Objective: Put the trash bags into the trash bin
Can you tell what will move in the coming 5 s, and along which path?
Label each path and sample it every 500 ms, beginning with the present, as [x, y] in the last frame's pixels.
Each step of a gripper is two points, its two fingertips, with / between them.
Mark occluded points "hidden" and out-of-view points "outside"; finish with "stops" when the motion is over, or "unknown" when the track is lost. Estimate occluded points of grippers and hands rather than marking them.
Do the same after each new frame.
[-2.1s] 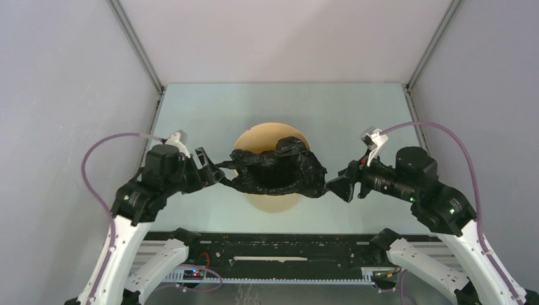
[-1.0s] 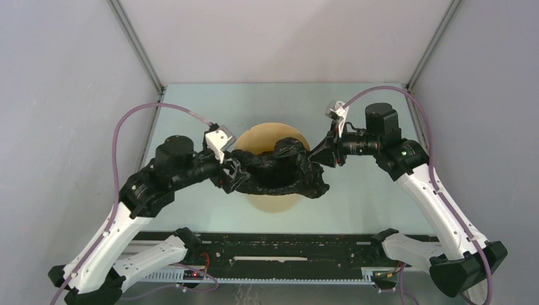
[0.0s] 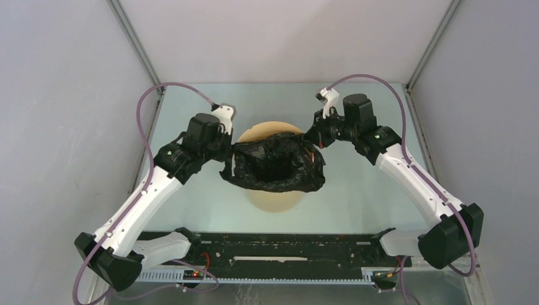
robot's left gripper: [229, 147]/[229, 147] [230, 140]/[230, 140] [240, 140]/[240, 140] [243, 142]/[243, 142] [215, 151]/[231, 145] [214, 173]/[229, 161] [238, 184]/[241, 179] [247, 188]/[247, 188] [244, 182]/[244, 182] [243, 189]/[243, 189] [243, 190]/[243, 190]
robot's right gripper: [305, 136]/[305, 136] [305, 125]/[305, 125] [307, 119]/[307, 119] [314, 129]/[314, 129] [322, 129]/[339, 131] [329, 150]/[342, 157] [317, 157]/[324, 164] [314, 160]/[314, 160] [315, 171]/[315, 171] [315, 168]/[315, 168] [319, 169]/[324, 173]

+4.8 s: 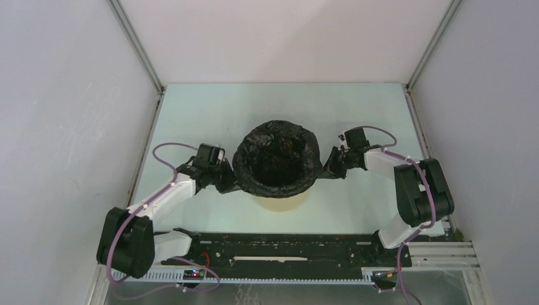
robot's left gripper: [243, 187]/[243, 187] [244, 190]/[244, 190] [245, 191]/[245, 191] [245, 191]/[245, 191] [245, 191]/[245, 191] [245, 191]/[245, 191] [248, 195]/[248, 195] [221, 193]/[233, 184] [225, 169]/[228, 158] [232, 169]/[234, 159] [236, 163]/[236, 163]
robot's right gripper: [318, 176]/[318, 176] [325, 160]/[333, 167] [328, 148]/[330, 154] [313, 135]/[310, 142] [313, 138]/[310, 144] [314, 142]/[314, 142] [314, 154]/[314, 154] stops

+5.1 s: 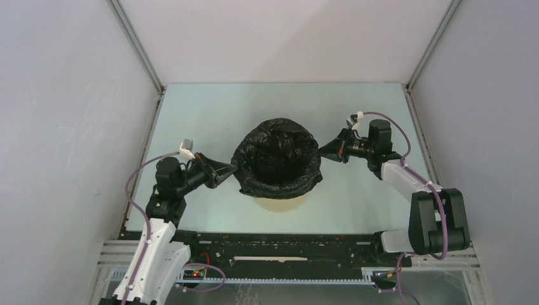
robot's left gripper: [237, 167]/[237, 167] [237, 175]/[237, 175] [243, 180]/[243, 180] [242, 185]/[242, 185] [238, 186]/[239, 185] [240, 188]/[241, 187] [241, 186]/[242, 186] [243, 186]/[243, 185] [243, 181]/[243, 180] stops
robot's right gripper: [315, 152]/[315, 152] [315, 152]/[315, 152] [315, 160]/[315, 160] [315, 168]/[315, 168] [337, 140]/[349, 143] [277, 160]/[292, 153] [269, 177]/[285, 170] [270, 180]/[285, 173] [262, 165]/[278, 158] [253, 167]/[269, 161] [258, 164]/[277, 156]

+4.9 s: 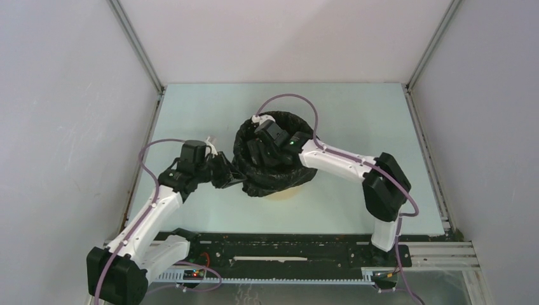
black trash bag: [275, 154] [274, 153] [273, 149] [273, 149] [271, 148] [270, 147] [270, 147] [256, 157] [231, 171] [225, 176] [225, 176]
tan trash bin: [277, 156] [277, 155] [275, 152] [276, 152] [274, 150] [273, 150] [273, 150] [259, 160] [234, 171] [228, 176] [228, 176]
robot's left gripper: [244, 179]/[246, 178] [238, 184]/[244, 180] [233, 189]/[242, 184] [233, 189]/[243, 183] [229, 182]/[240, 176] [223, 179]/[235, 174] [215, 175]/[226, 171] [202, 168]/[215, 164] [190, 161]/[204, 157] [192, 153]/[207, 149] [166, 124]/[183, 121]
robot's right gripper: [256, 165]/[275, 157] [272, 161]/[290, 152] [273, 170]/[290, 161] [270, 165]/[289, 155] [268, 177]/[285, 169] [264, 173]/[281, 164] [260, 174]/[277, 164] [250, 187]/[265, 176] [213, 194]/[228, 178] [228, 186]/[244, 170] [245, 152]/[267, 132]

